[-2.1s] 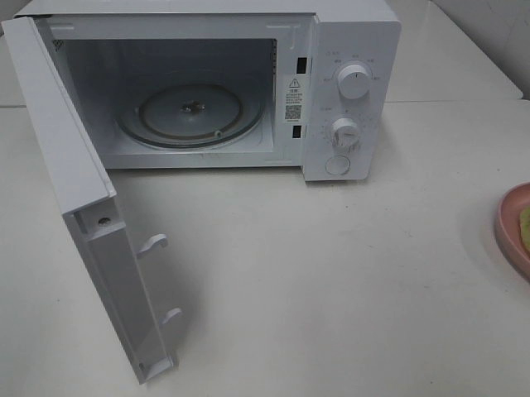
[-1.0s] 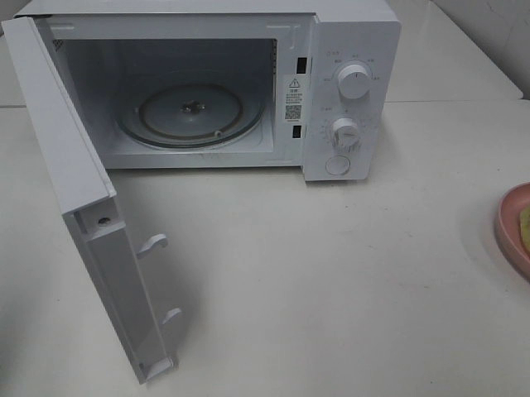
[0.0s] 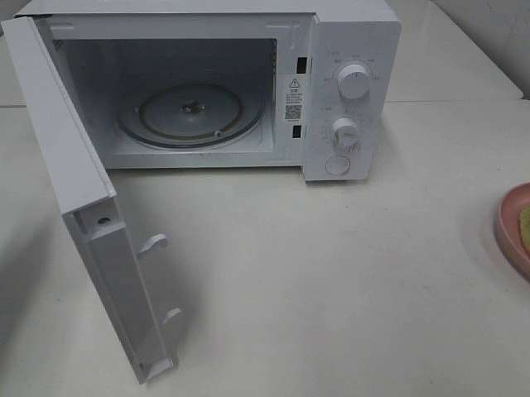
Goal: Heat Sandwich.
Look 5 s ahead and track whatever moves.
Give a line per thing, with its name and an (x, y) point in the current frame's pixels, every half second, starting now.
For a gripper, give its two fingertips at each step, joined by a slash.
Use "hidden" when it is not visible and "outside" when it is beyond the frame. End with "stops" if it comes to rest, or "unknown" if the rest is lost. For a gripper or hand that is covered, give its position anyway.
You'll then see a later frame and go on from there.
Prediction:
white microwave door: (81, 189) (100, 179) (173, 112) (167, 127) (172, 114) (174, 108) (174, 105) stops
left gripper: outside (62, 165)/(47, 133) (115, 154)/(104, 118) (142, 157)/(127, 125) (200, 136)/(184, 106) (238, 129)/(220, 100) (268, 122)/(247, 96) (285, 118)/(264, 93) (287, 118)/(265, 94) (269, 134)/(249, 110) (228, 179)/(214, 153)

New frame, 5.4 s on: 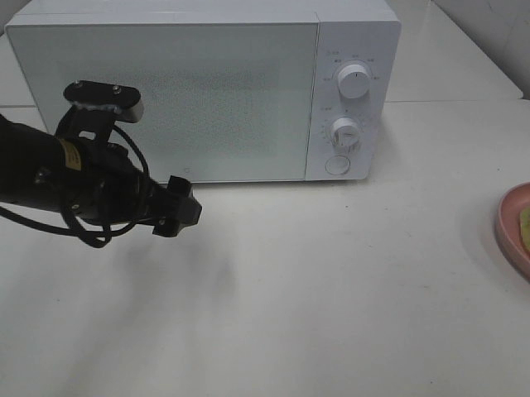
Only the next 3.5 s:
left gripper: (195, 216)/(185, 187) (164, 227)/(154, 194) outside outside outside outside outside outside

